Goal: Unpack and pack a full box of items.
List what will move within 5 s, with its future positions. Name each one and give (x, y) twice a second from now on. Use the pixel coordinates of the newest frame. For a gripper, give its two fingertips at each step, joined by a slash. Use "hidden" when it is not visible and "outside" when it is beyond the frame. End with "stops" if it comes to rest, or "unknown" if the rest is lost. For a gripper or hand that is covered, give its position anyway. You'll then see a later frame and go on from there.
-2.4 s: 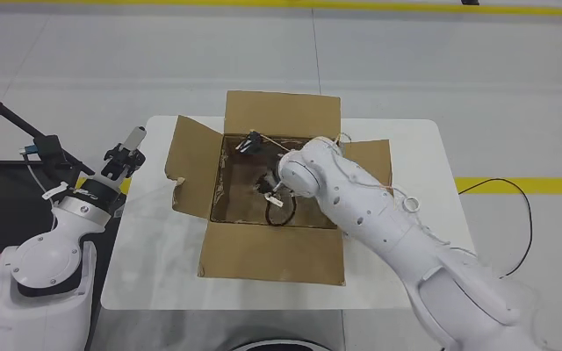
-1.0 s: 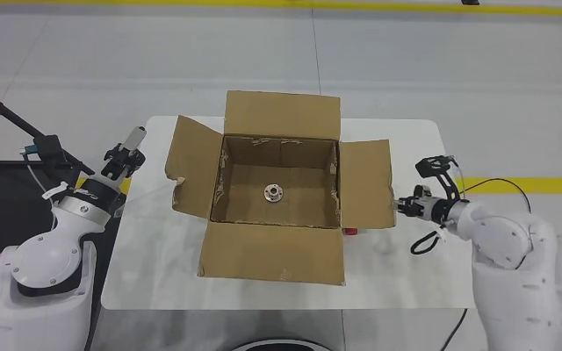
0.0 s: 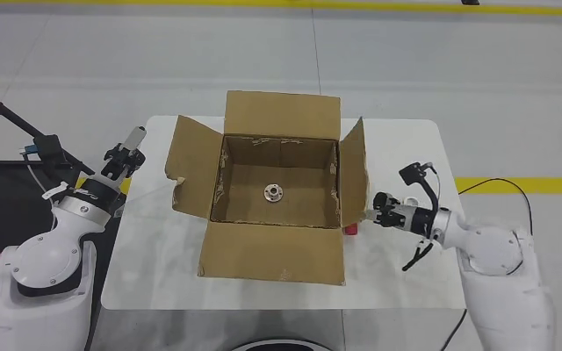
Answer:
blue spray can: (350, 199) (350, 199) (350, 199) (350, 199) (350, 199) (350, 199) (350, 199) (350, 199) (351, 197) (353, 192) (372, 163)
robot's left gripper: (132, 151)/(141, 128) (132, 151)/(141, 128) (132, 151)/(141, 128) (141, 160)/(154, 139) (141, 159)/(154, 138) (139, 158)/(152, 136) (133, 159)/(146, 137) (132, 161)/(144, 139) (129, 161)/(140, 140) (126, 161)/(137, 139) (123, 159)/(133, 137)
robot's right gripper: (354, 212)/(375, 200) (348, 211)/(380, 204) (347, 205)/(373, 201) (345, 207)/(364, 194) (327, 213)/(352, 192) (340, 196)/(375, 184) (341, 193)/(381, 188) (331, 205)/(371, 197) (330, 210)/(370, 201) (337, 204)/(363, 198) (354, 176)/(381, 172)

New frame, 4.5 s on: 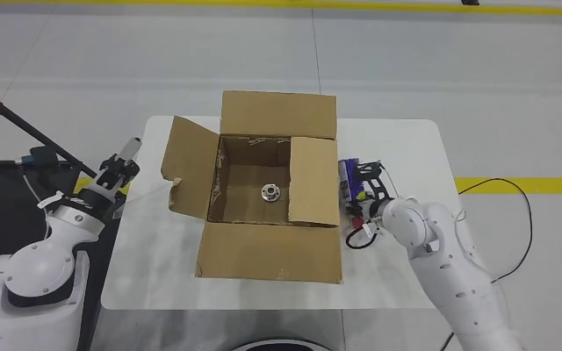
blue spray can: (353, 192) (372, 163) (323, 133) (261, 154) (249, 160) (254, 173) (258, 186) (255, 190) (255, 193) stops
robot's left gripper: (126, 161)/(137, 139) (123, 159)/(133, 137) (109, 157)/(112, 131) (97, 160)/(96, 134) stops
robot's right gripper: (337, 204)/(363, 198) (354, 176)/(381, 172) (304, 157)/(332, 141) (237, 183)/(264, 163) (238, 183)/(266, 165) (245, 186)/(273, 171) (254, 206)/(280, 189) (250, 207)/(275, 190) (236, 205)/(279, 175) (288, 156)/(347, 141) (397, 178)/(449, 188)

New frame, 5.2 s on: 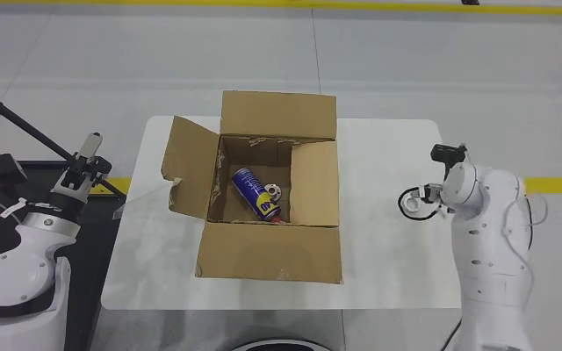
small white tape roll: (411, 204) (411, 204) (411, 204) (410, 177) (340, 166) (270, 163) (270, 168) hidden hidden (280, 176) (280, 176)
robot's left gripper: (97, 160)/(95, 134) (97, 160)/(95, 134) (97, 160)/(95, 134) (97, 160)/(95, 134) (97, 160)/(95, 134) (97, 160)/(95, 134) (97, 160)/(95, 134) (111, 166)/(113, 147) (156, 201)/(167, 199) (184, 204)/(199, 207) (211, 202)/(232, 206)
robot's right gripper: (409, 192)/(455, 202) (408, 200)/(432, 206) (411, 202)/(423, 205) (417, 185)/(417, 185) (338, 145)/(339, 144) (274, 158)/(275, 157) (267, 167)/(285, 159) (250, 164)/(285, 148) (279, 149)/(340, 136) (297, 144)/(357, 137) (339, 147)/(392, 147)

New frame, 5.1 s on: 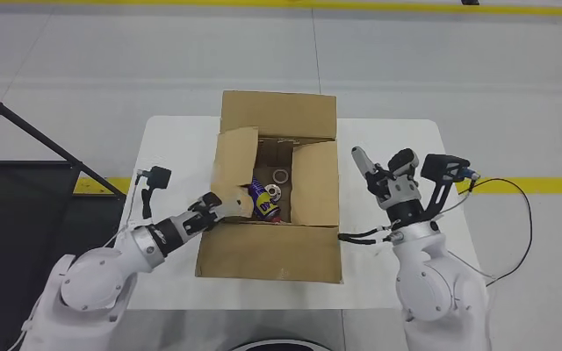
robot's left gripper: (217, 201)/(239, 202) (230, 200)/(257, 196) (204, 182)/(222, 173) (170, 234)/(175, 227) (185, 257)/(191, 259) (189, 260)/(195, 262) (202, 264)/(185, 261) (207, 252)/(183, 248) (204, 225)/(194, 222) (210, 210)/(207, 205) (218, 199)/(222, 189)
robot's right gripper: (351, 150)/(401, 152) (365, 159)/(411, 163) (364, 159)/(410, 163) (365, 112)/(383, 133) (366, 97)/(372, 122) (359, 97)/(361, 123) (360, 84)/(354, 113) (337, 92)/(337, 119) (343, 83)/(331, 111) (351, 94)/(331, 117) (325, 119)/(320, 148)

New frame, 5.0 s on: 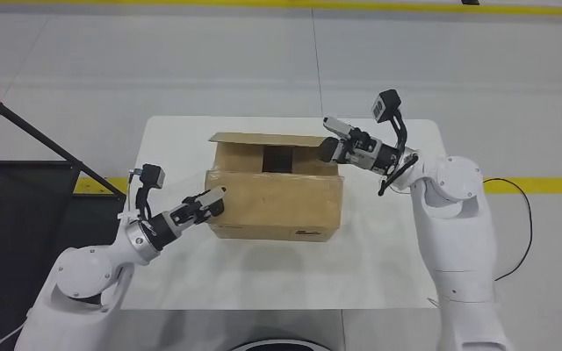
robot's left gripper: (218, 199)/(222, 189) (220, 198)/(226, 187) (218, 193)/(223, 180) (209, 181)/(210, 165) (169, 179)/(160, 159) (169, 180)/(160, 159) (173, 222)/(166, 192) (179, 204)/(160, 169) (172, 184)/(149, 150) (153, 173)/(129, 142) (169, 205)/(149, 174)
robot's right gripper: (325, 119)/(320, 148) (329, 100)/(320, 138) (316, 115)/(311, 155) (318, 132)/(313, 170) (325, 142)/(319, 176) stops

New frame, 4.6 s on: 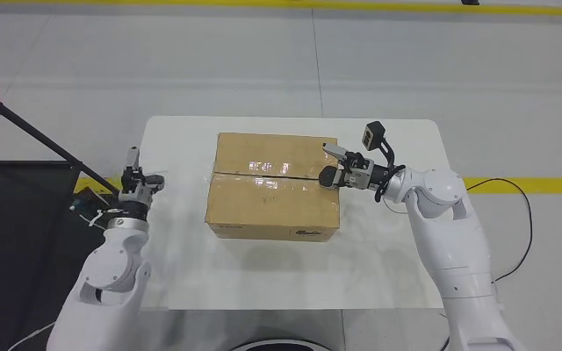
clear tape strip: (163, 180) (165, 184) (164, 181) (161, 167) (167, 149) (191, 136) (226, 134) (254, 147) (266, 155) (271, 170) (273, 173)
robot's left gripper: (154, 179)/(132, 147) (170, 204)/(150, 172) (171, 185)/(148, 153) (136, 158)/(109, 128) (140, 131)/(119, 103) (184, 123)/(181, 99) (245, 125)/(260, 106) (278, 139)/(303, 124) (303, 144)/(332, 130) (323, 151)/(355, 135) (330, 146)/(360, 129)
robot's right gripper: (324, 143)/(321, 177) (324, 143)/(321, 177) (324, 143)/(321, 177) (324, 143)/(321, 177) (338, 129)/(327, 162) (361, 132)/(344, 164) (370, 140)/(353, 172) (375, 145)/(358, 177) (391, 152)/(371, 183) (405, 160)/(382, 191) (411, 152)/(383, 181)

